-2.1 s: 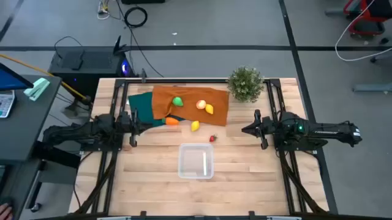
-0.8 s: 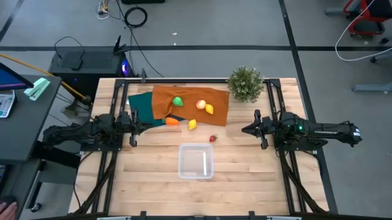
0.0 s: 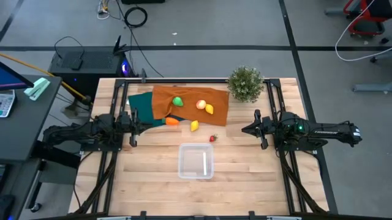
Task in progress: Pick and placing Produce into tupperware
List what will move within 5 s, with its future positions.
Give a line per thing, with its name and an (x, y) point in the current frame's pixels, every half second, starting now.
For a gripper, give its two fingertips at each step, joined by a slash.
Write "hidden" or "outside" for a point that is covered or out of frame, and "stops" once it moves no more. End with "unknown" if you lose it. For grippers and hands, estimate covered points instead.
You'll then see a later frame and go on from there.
robot's left gripper: (153, 124)/(153, 125) (153, 124)/(153, 125) (153, 124)/(153, 125) (153, 124)/(153, 125) (152, 123)/(152, 124) (152, 122)/(152, 124) (152, 122)/(152, 124) (152, 118)/(152, 119) (150, 114)/(150, 114) (147, 106)/(147, 106) (141, 99)/(141, 99)
robot's right gripper: (242, 131)/(242, 131) (242, 131)/(242, 131) (242, 131)/(242, 131) (242, 131)/(242, 131) (242, 131)/(242, 131) (242, 131)/(242, 131) (242, 131)/(242, 131) (241, 128)/(241, 128) (241, 119)/(241, 119) (243, 109)/(243, 109) (245, 103)/(245, 103)

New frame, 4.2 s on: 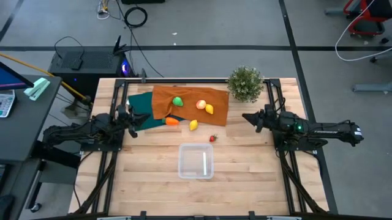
robot's left gripper: (150, 114)/(150, 114) (142, 100)/(143, 100) (140, 98)/(140, 98) (144, 90)/(145, 90) (159, 78)/(159, 78) (160, 73)/(160, 73) (156, 79)/(157, 79) (155, 83)/(156, 83) (154, 85)/(155, 85) stops
robot's right gripper: (242, 114)/(242, 114) (243, 107)/(243, 107) (244, 100)/(244, 100) (231, 90)/(231, 90) (218, 84)/(218, 84) (211, 80)/(211, 80) (204, 96)/(205, 94) (205, 111)/(208, 105) (205, 114)/(211, 105) stops

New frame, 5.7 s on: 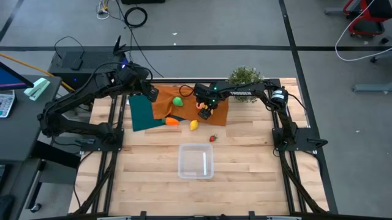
yellow lemon: (209, 109) (209, 109) hidden hidden (210, 103) (213, 117) (216, 134) (219, 149) hidden hidden (206, 162)
robot's left gripper: (153, 86)/(154, 86) (153, 86)/(154, 86) (153, 86)/(153, 86) (153, 86)/(153, 86) (153, 86)/(153, 86) (153, 86)/(153, 86) (154, 89)/(154, 89) (151, 92)/(151, 92) (153, 102)/(154, 102) (156, 111)/(156, 111) (155, 110)/(156, 111)
robot's right gripper: (206, 114)/(211, 106) (207, 114)/(212, 109) (207, 114)/(210, 110) (209, 114)/(212, 110) (210, 111)/(213, 106) (208, 115)/(211, 111) (214, 139)/(215, 133) (223, 155)/(224, 148) (230, 171)/(231, 164) (222, 174)/(222, 167) (206, 166)/(206, 159)

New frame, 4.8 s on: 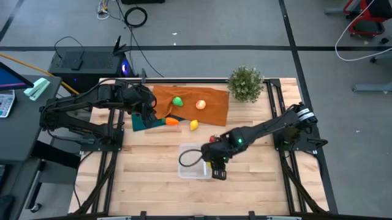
yellow lemon: (210, 164) (201, 160) hidden hidden hidden hidden hidden hidden (206, 161) stops
robot's left gripper: (156, 111)/(156, 112) (153, 108)/(153, 109) (151, 104)/(151, 105) (150, 103)/(150, 104) stops
robot's right gripper: (212, 169)/(213, 163) (202, 165)/(202, 158) (200, 168)/(201, 161) (198, 170)/(199, 163) (198, 170)/(199, 164) (200, 171)/(200, 163) (201, 168)/(203, 159) (206, 153)/(209, 145) (226, 156)/(229, 147) (240, 157)/(245, 150) (231, 142)/(235, 137)

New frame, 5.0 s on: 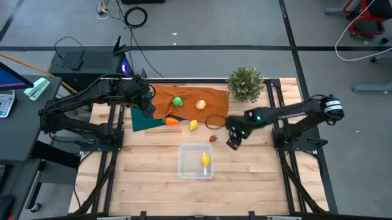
robot's right gripper: (231, 142)/(235, 137) (219, 135)/(224, 131) (216, 136)/(220, 132) (213, 137)/(217, 133) (213, 141)/(215, 135) (215, 135)/(213, 127) (215, 144)/(212, 136) (215, 145)/(212, 137) (214, 143)/(213, 138) (214, 141)/(212, 137) (206, 130)/(206, 126)

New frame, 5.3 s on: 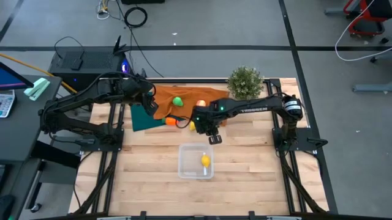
robot's left gripper: (154, 98)/(155, 99) (154, 98)/(155, 99) (154, 98)/(155, 99) (153, 98)/(154, 99) (153, 98)/(154, 99) (153, 98)/(154, 99) (153, 98)/(154, 99) (154, 104)/(156, 105) (165, 102)/(166, 104) (174, 111)/(175, 113) (177, 111)/(177, 118)
robot's right gripper: (207, 134)/(206, 130) (206, 150)/(204, 145) (203, 157)/(201, 153) (202, 157)/(200, 153) (202, 157)/(201, 153) (203, 158)/(201, 152) (201, 149)/(200, 143) (213, 135)/(214, 129) (220, 133)/(223, 129) (220, 135)/(223, 130) (224, 134)/(226, 129)

